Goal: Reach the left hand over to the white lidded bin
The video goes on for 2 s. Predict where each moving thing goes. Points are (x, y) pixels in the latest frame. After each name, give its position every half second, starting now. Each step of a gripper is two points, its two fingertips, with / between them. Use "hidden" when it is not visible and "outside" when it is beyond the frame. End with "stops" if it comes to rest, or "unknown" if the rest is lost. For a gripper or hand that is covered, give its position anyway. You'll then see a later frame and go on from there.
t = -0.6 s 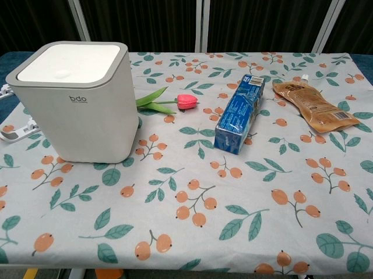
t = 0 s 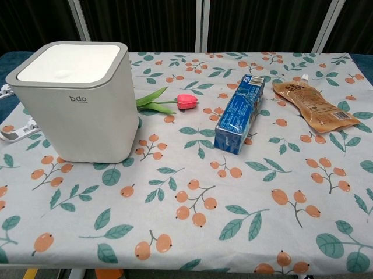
white lidded bin: (76, 100) (76, 100) (78, 100) (81, 100) (73, 90)
black robot gripper: outside outside (55, 46)/(7, 95) (74, 68)/(23, 121) outside

